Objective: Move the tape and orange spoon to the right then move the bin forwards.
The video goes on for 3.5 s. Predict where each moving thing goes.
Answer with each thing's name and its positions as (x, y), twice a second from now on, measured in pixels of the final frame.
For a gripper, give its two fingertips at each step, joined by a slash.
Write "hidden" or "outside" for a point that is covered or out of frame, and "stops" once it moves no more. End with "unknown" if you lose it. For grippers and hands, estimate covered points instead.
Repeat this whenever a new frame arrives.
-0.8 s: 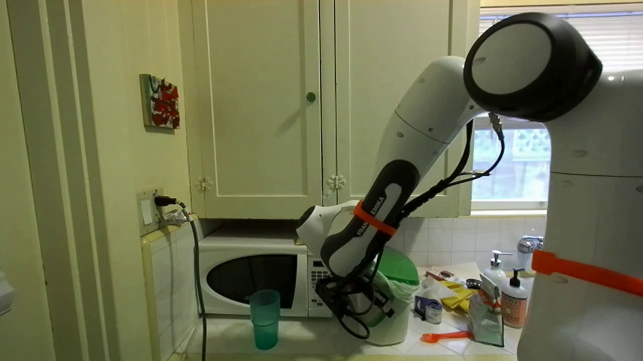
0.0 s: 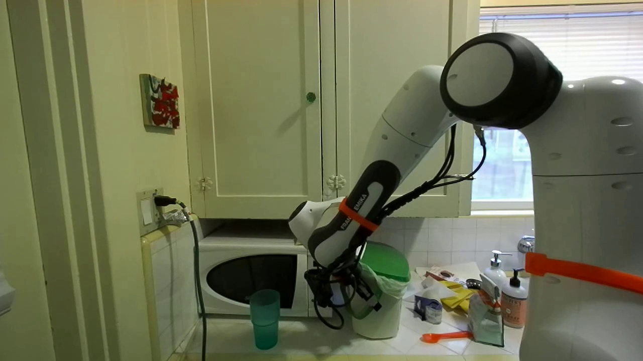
gripper: (379, 306)/(377, 305) (377, 310)/(369, 302) (377, 310)/(361, 295) (365, 304)/(348, 289) (353, 289)/(334, 275) (347, 272)/(323, 262) (355, 259)/(326, 255) (382, 242)/(351, 244)

